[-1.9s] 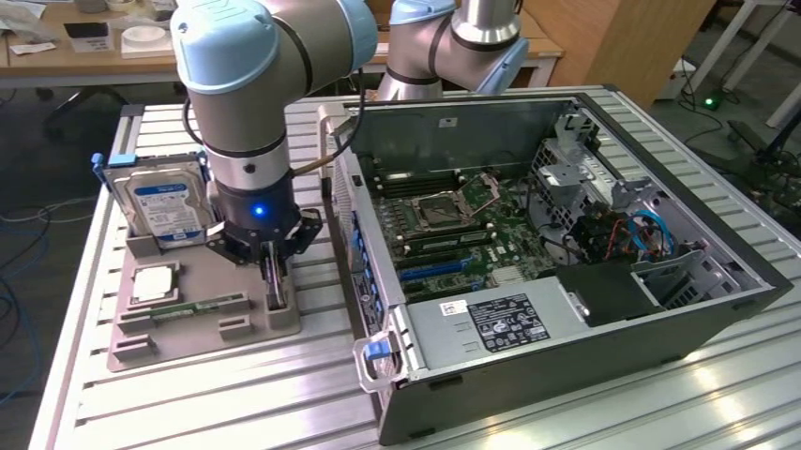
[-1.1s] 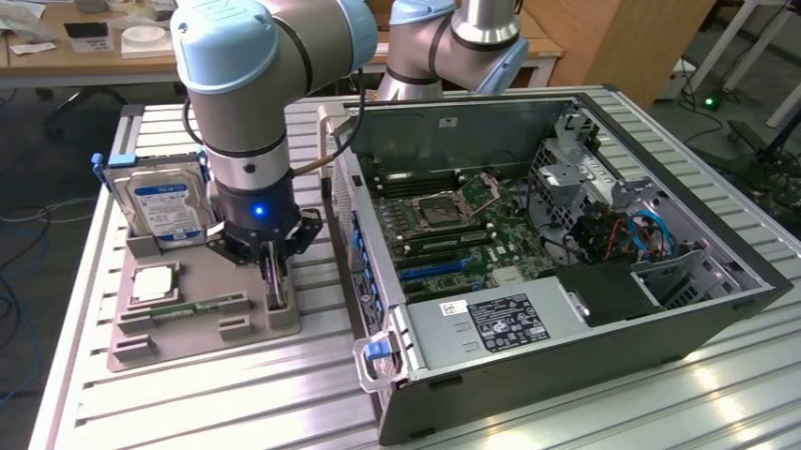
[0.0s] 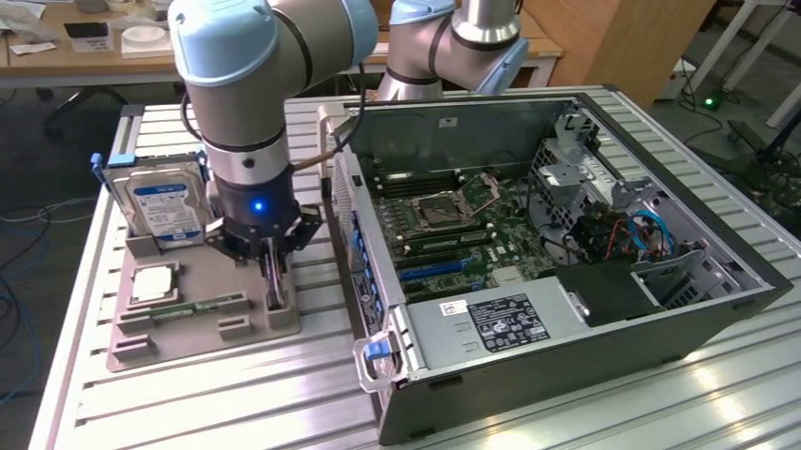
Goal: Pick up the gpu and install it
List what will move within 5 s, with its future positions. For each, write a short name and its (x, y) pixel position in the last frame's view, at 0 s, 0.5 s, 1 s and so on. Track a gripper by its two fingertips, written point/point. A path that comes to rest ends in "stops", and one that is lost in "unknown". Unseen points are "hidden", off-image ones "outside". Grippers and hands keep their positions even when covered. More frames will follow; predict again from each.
graphics card: (273, 275) (272, 271) (271, 267) (270, 261) (269, 255) (268, 248) (267, 241) (265, 235) (264, 229) (263, 224) (262, 220)
gripper: (281, 268)/(267, 271) (281, 266)/(266, 268) (280, 261)/(265, 264) (279, 256)/(264, 258) (278, 249)/(262, 252) (277, 243)/(261, 246) (276, 237)/(260, 239) (275, 232)/(259, 234) (274, 226)/(257, 228) (273, 221)/(256, 223) (273, 218)/(256, 220)

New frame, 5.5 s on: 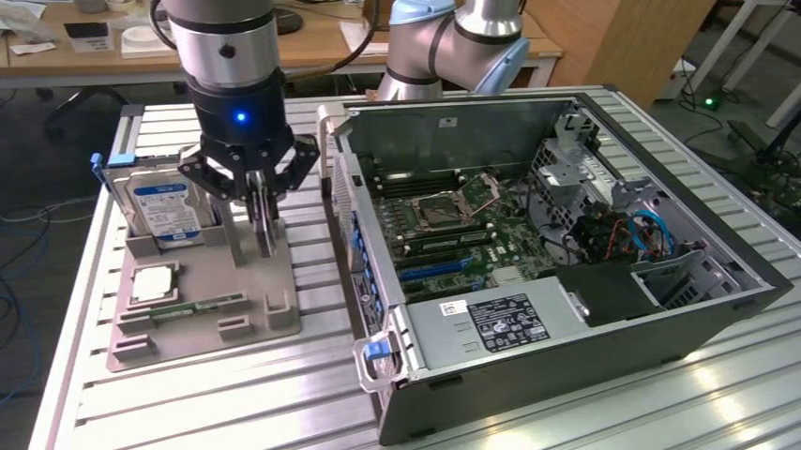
graphics card: (262, 216) (261, 212) (260, 205) (259, 196) (257, 187) (255, 177) (253, 166) (251, 154) (248, 142) (246, 130) (244, 117)
gripper: (272, 215)/(255, 217) (271, 211)/(254, 213) (271, 205)/(253, 207) (269, 196)/(251, 199) (268, 188)/(250, 190) (266, 179)/(248, 181) (265, 171)/(246, 173) (263, 162)/(244, 164) (262, 153)/(242, 155) (260, 142)/(240, 144) (258, 130)/(238, 132)

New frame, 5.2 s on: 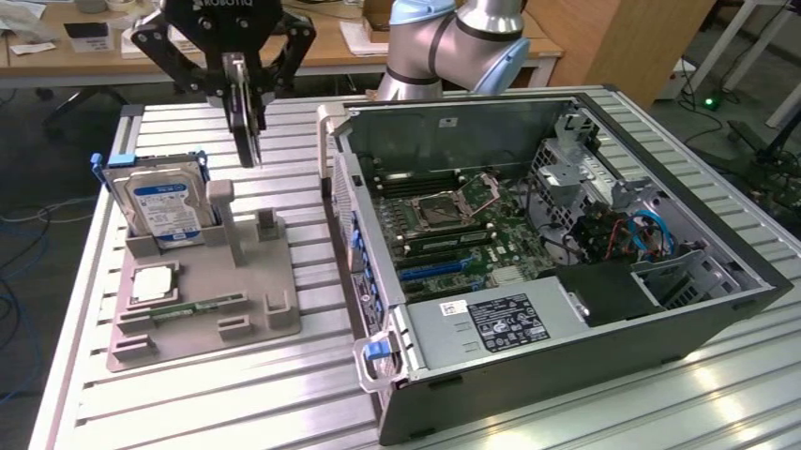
graphics card: (243, 112) (248, 112) (252, 111) (257, 111) (262, 110) (267, 110) (273, 109) (278, 109) (283, 109) (289, 109) (294, 108)
gripper: (258, 126)/(237, 128) (258, 124)/(237, 125) (263, 123)/(242, 125) (269, 123)/(248, 125) (273, 122)/(253, 124) (278, 122)/(258, 124) (283, 122)/(262, 123) (287, 121)/(267, 123) (293, 121)/(273, 123) (298, 121)/(278, 122) (302, 120)/(283, 122)

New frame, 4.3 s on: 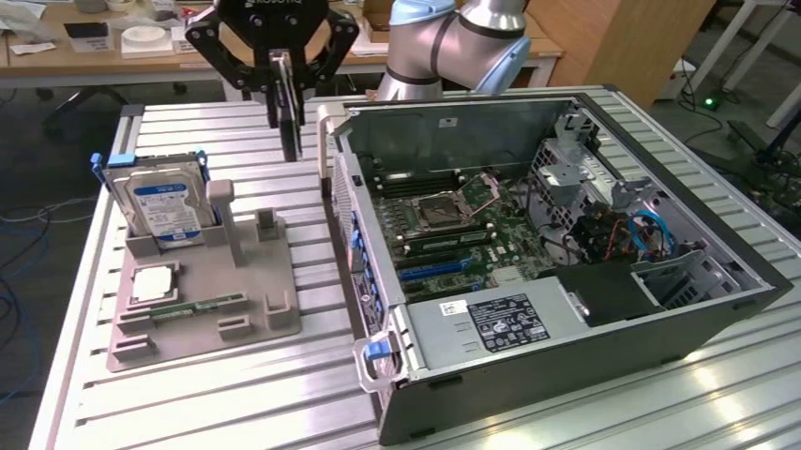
graphics card: (287, 109) (292, 108) (297, 108) (302, 107) (307, 106) (313, 106) (318, 105) (324, 105) (331, 105) (337, 105) (344, 104)
gripper: (296, 121)/(276, 123) (301, 120)/(281, 122) (305, 120)/(285, 122) (309, 120)/(289, 122) (314, 120)/(294, 121) (319, 119)/(299, 121) (324, 119)/(304, 120) (329, 118)/(309, 120) (334, 118)/(315, 120) (340, 118)/(321, 119) (346, 117)/(328, 119)

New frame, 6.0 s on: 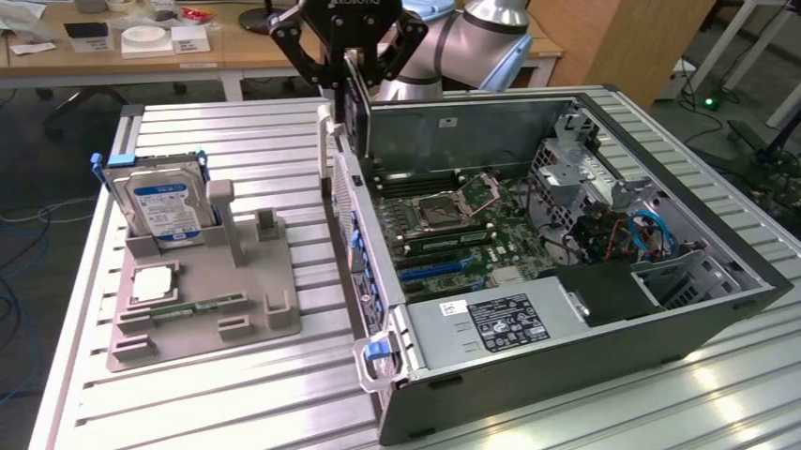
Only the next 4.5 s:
graphics card: (357, 104) (364, 104) (371, 103) (379, 103) (385, 102) (391, 102) (397, 102) (403, 101) (408, 101) (412, 100)
gripper: (358, 116)/(340, 118) (364, 116)/(345, 117) (371, 115)/(353, 117) (378, 115)/(360, 116) (383, 115)/(366, 116) (388, 114)/(371, 116) (394, 114)/(376, 115) (400, 113)/(383, 115) (404, 113)/(387, 115) (408, 113)/(391, 114)

